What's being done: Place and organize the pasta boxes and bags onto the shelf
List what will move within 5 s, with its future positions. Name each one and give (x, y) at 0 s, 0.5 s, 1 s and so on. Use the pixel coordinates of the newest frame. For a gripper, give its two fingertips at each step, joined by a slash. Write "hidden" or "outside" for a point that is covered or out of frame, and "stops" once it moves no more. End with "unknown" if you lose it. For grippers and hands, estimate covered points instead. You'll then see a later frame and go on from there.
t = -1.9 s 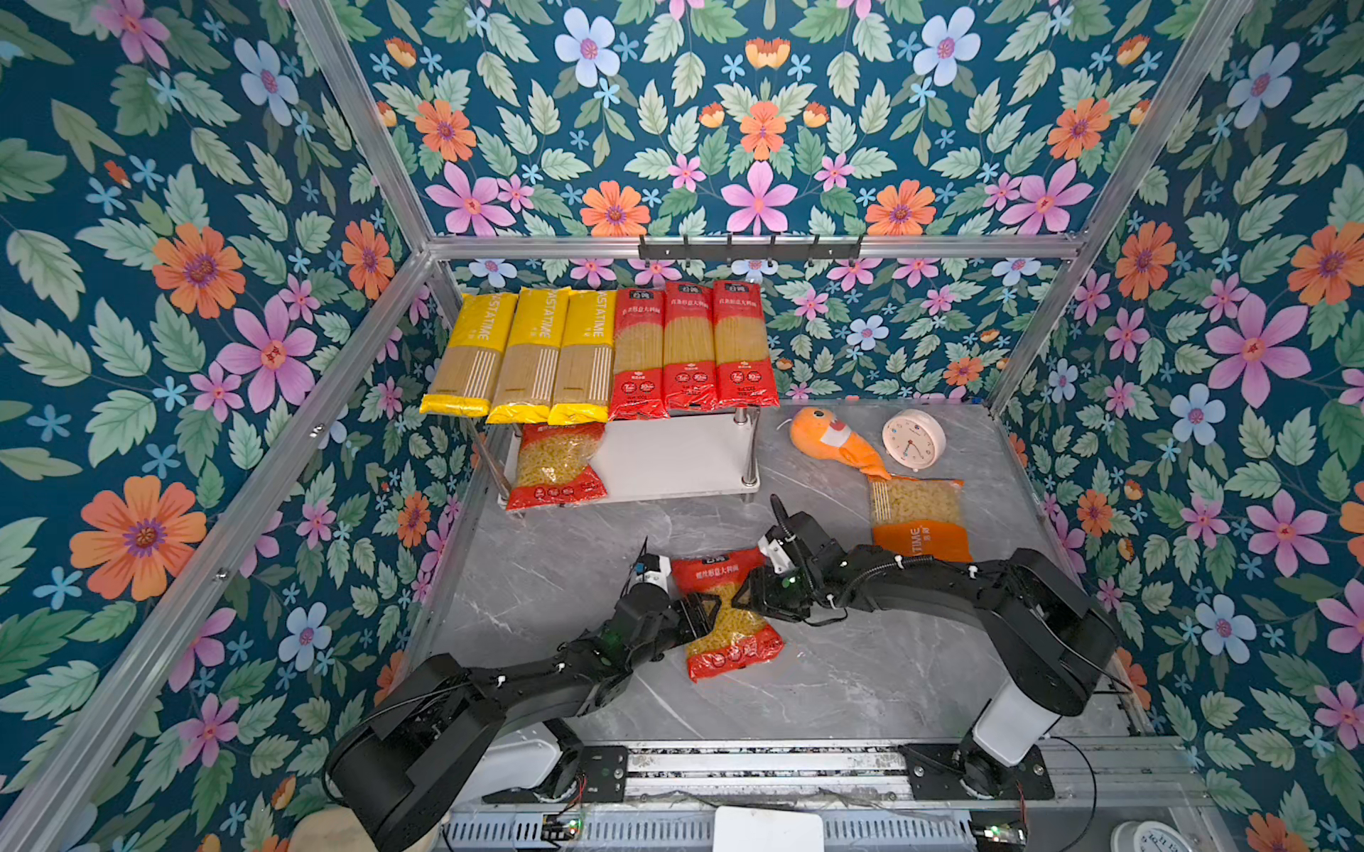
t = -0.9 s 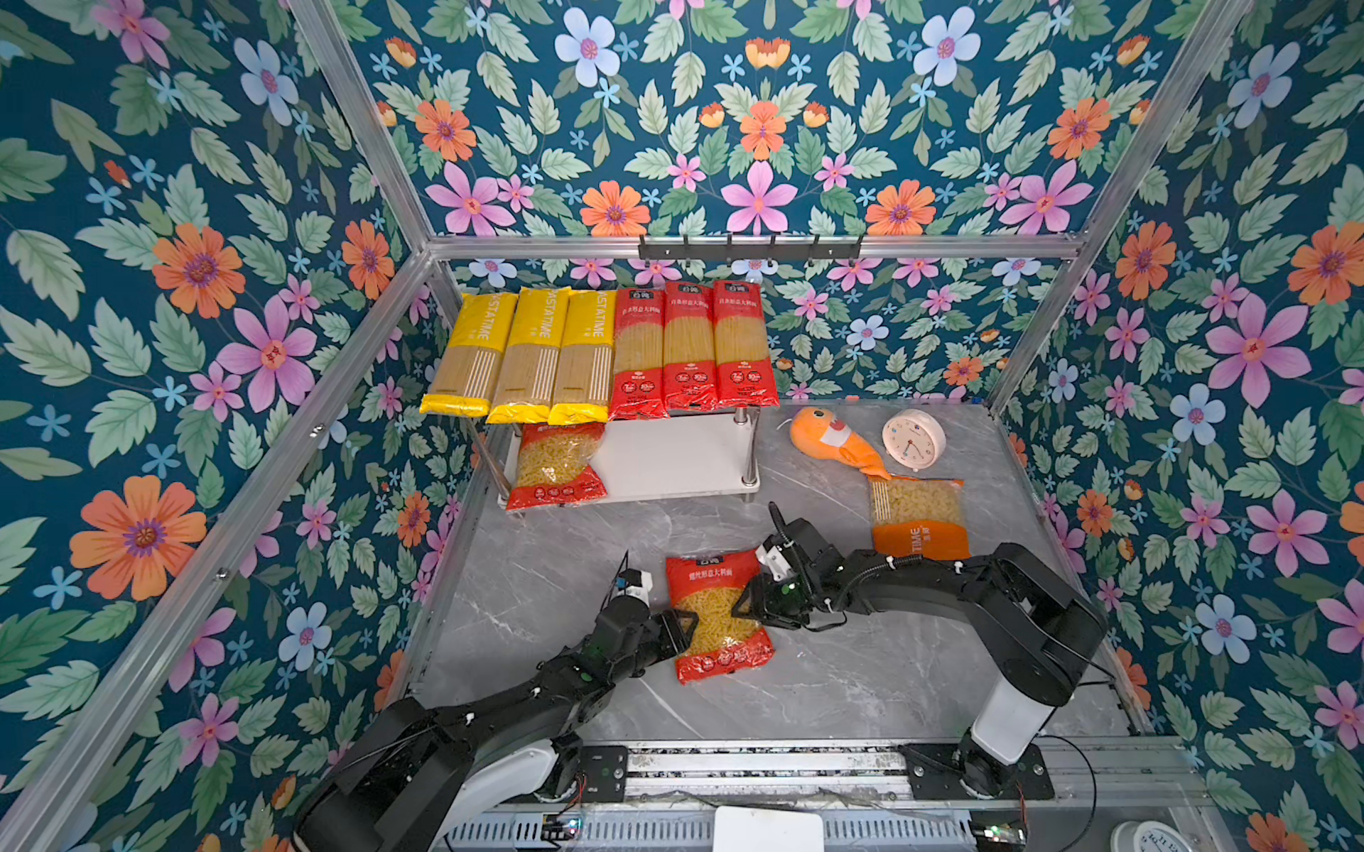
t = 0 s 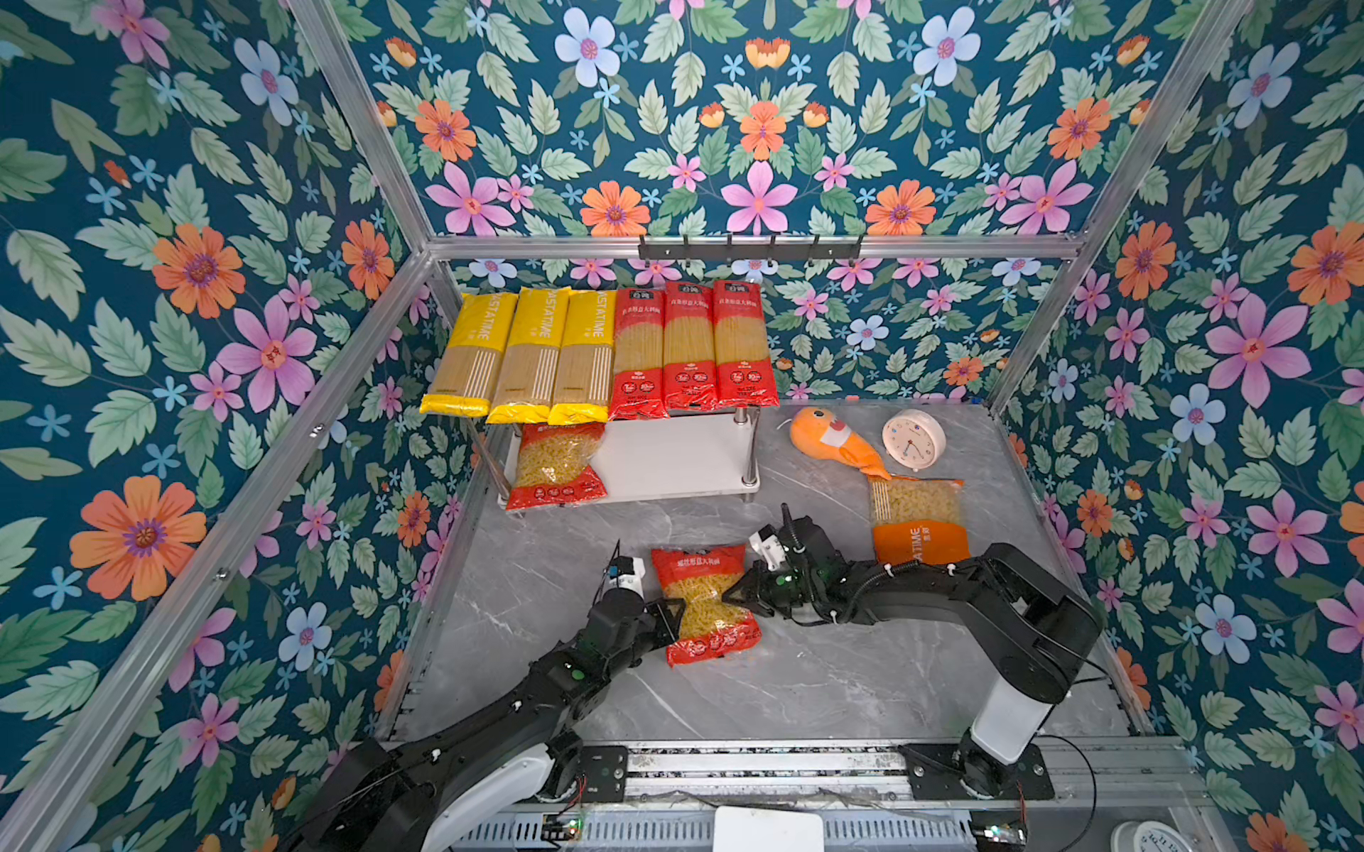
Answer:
red macaroni bag: (705, 603) (691, 565) (676, 528) (661, 490) (646, 469) (639, 461) stops
robot's left gripper: (679, 606)/(685, 604) (678, 595)/(684, 593) (654, 554)/(660, 552) (632, 495)/(639, 493) (617, 470)/(623, 469) (609, 452)/(615, 450) (586, 446)/(609, 440) (574, 461)/(602, 452) (594, 502)/(623, 494) (675, 551)/(705, 550) (734, 548)/(764, 551)
robot's right gripper: (722, 598)/(725, 600) (718, 587)/(721, 588) (701, 546)/(702, 547) (681, 486)/(683, 486) (665, 456)/(678, 458) (678, 482)/(697, 483) (660, 475)/(679, 476) (648, 475)/(665, 476) (671, 509)/(695, 506) (780, 560)/(808, 559) (877, 586)/(915, 596)

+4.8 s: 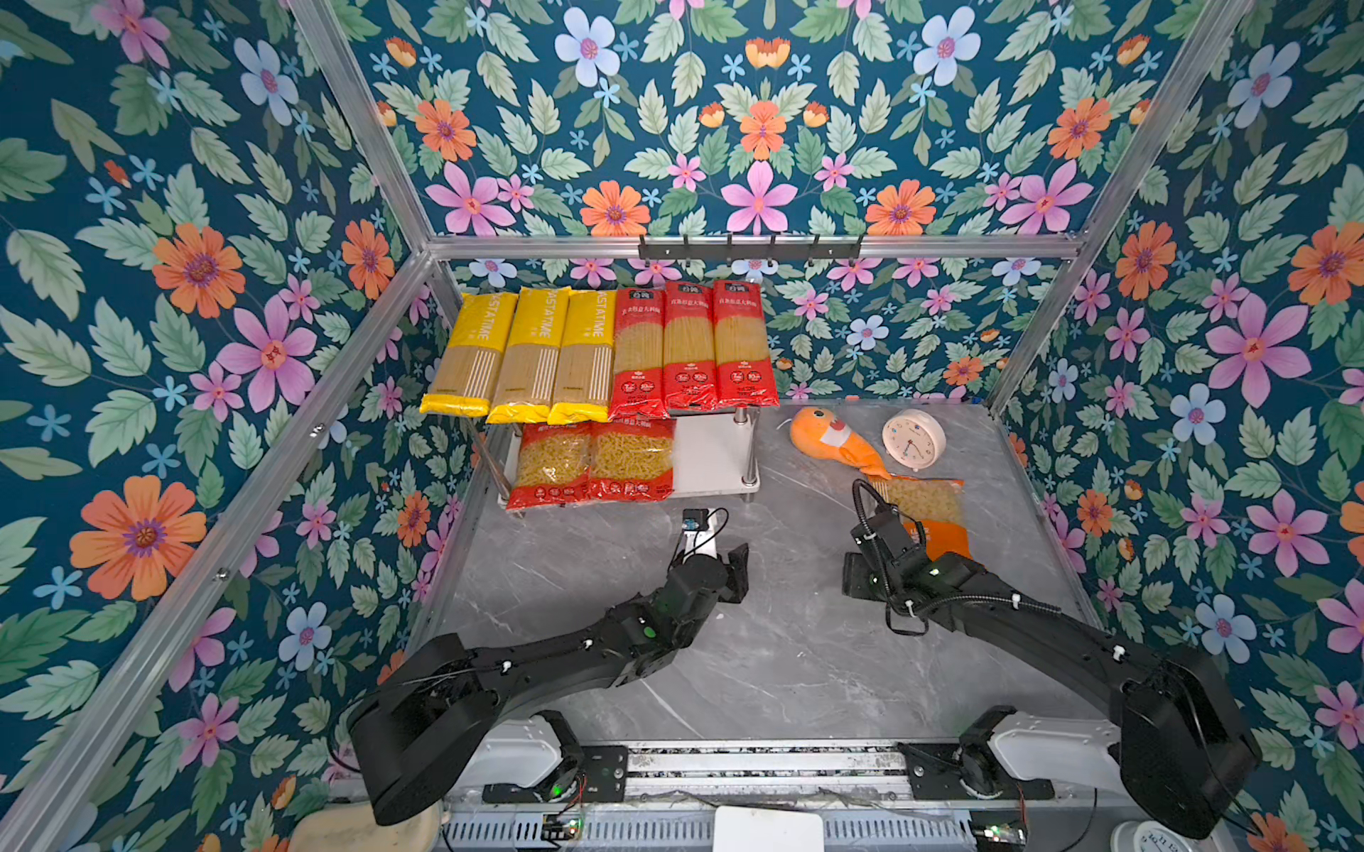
orange pasta bag: (923, 539) (923, 539) (923, 539) (923, 539) (914, 545) (842, 577) (801, 592) (795, 594) (790, 594) (784, 594) (769, 592)
robot's left gripper: (716, 546)/(746, 548) (746, 547)/(776, 551) (737, 549)/(768, 553) (730, 557)/(761, 561) (717, 551)/(748, 553) (675, 542)/(705, 539) (644, 560)/(674, 555) (686, 578)/(717, 577) (728, 581)/(756, 578) (741, 602)/(766, 600) (706, 601)/(734, 597)
robot's right gripper: (846, 574)/(881, 579) (880, 598)/(917, 610) (874, 598)/(907, 612) (873, 584)/(901, 598) (867, 594)/(873, 596) (782, 624)/(783, 624) (724, 648)/(746, 642) (801, 588)/(832, 597) (834, 596)/(864, 614) (779, 592)/(810, 603) (797, 589)/(830, 600)

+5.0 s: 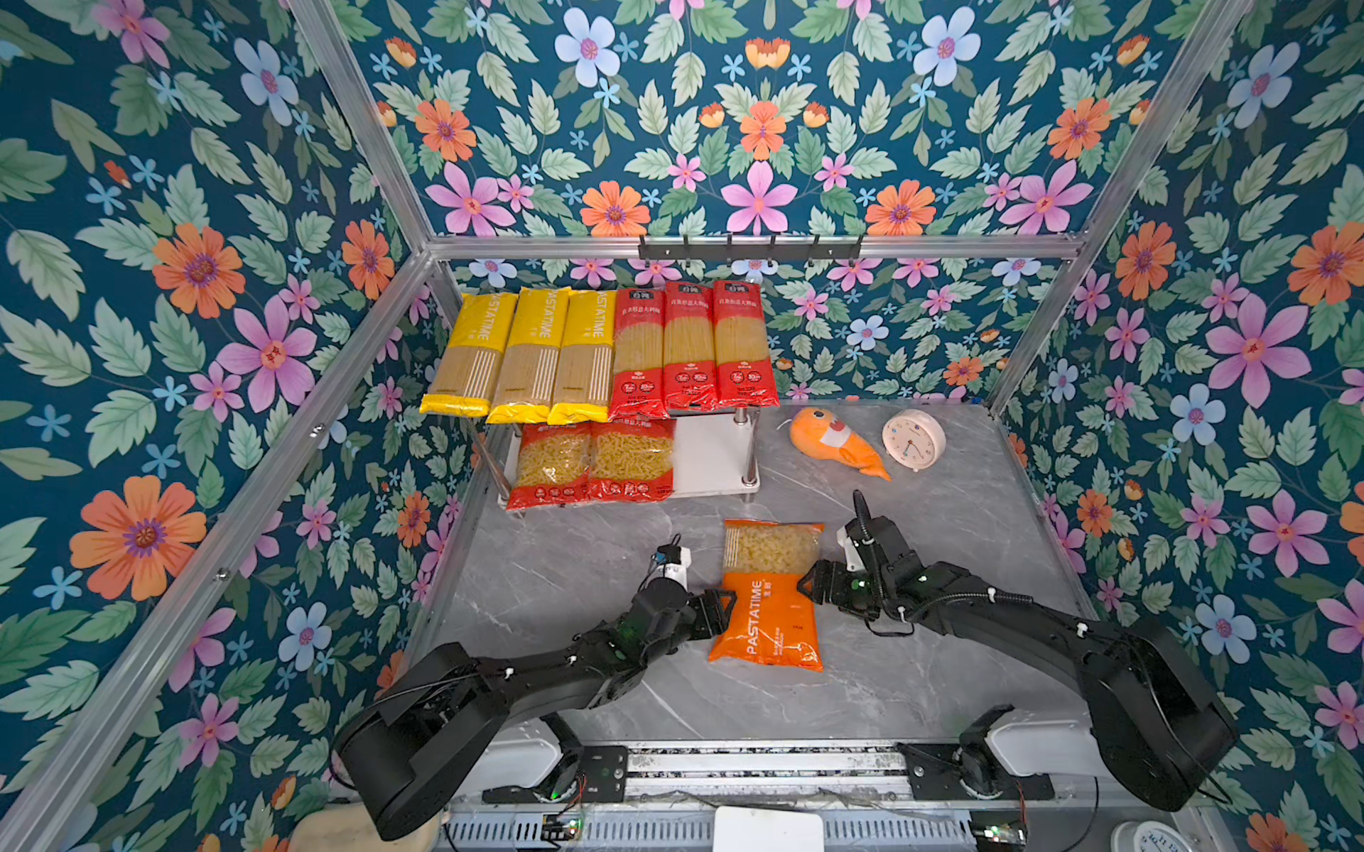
orange pasta bag: (769, 592) (765, 590) (765, 590) (763, 591) (756, 593) (746, 588) (729, 573) (713, 554) (699, 524) (688, 493) (685, 478)
robot's left gripper: (706, 601)/(734, 597) (721, 602)/(744, 599) (731, 602)/(736, 601) (729, 603)/(729, 603) (722, 614)/(730, 613) (716, 602)/(716, 602) (697, 586)/(697, 586) (682, 567)/(683, 567) (675, 531)/(675, 531) (663, 498)/(663, 498) (662, 482)/(663, 483)
robot's right gripper: (797, 589)/(830, 600) (775, 608)/(798, 615) (778, 610)/(786, 612) (776, 609)/(781, 610) (775, 609)/(780, 610) (762, 592)/(767, 592) (744, 571)/(749, 568) (722, 540)/(727, 537) (708, 503)/(713, 499) (702, 477)/(707, 473) (705, 466)/(711, 463)

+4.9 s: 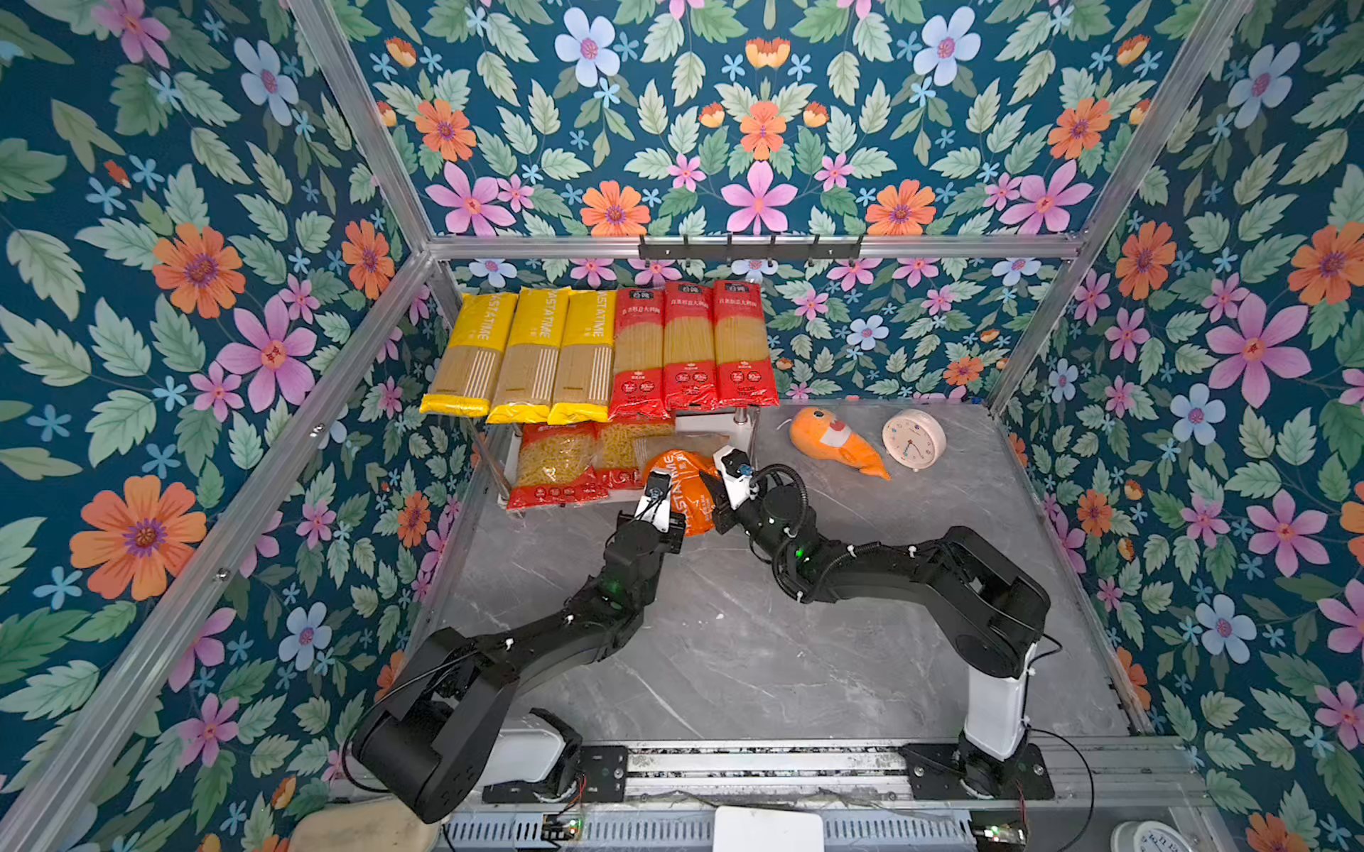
orange pasta bag: (684, 481) (688, 462) (693, 460) (697, 458) stops
robot's left gripper: (662, 489)/(663, 489) (666, 459)/(666, 459) (664, 456)/(665, 456) (668, 450)/(668, 450) (667, 442)/(667, 442) (670, 437)/(670, 437) (673, 432)/(674, 432) (653, 441)/(679, 441) (618, 511)/(650, 511) (538, 543)/(580, 534) (534, 530)/(586, 521)
robot's right gripper: (702, 471)/(707, 468) (710, 449)/(715, 446) (710, 453)/(715, 451) (709, 462)/(726, 453) (714, 482)/(737, 469) (734, 494)/(759, 482) (759, 490)/(785, 481) (793, 500)/(819, 494) (877, 517)/(904, 520) (957, 527)/(993, 540) (932, 546)/(968, 555)

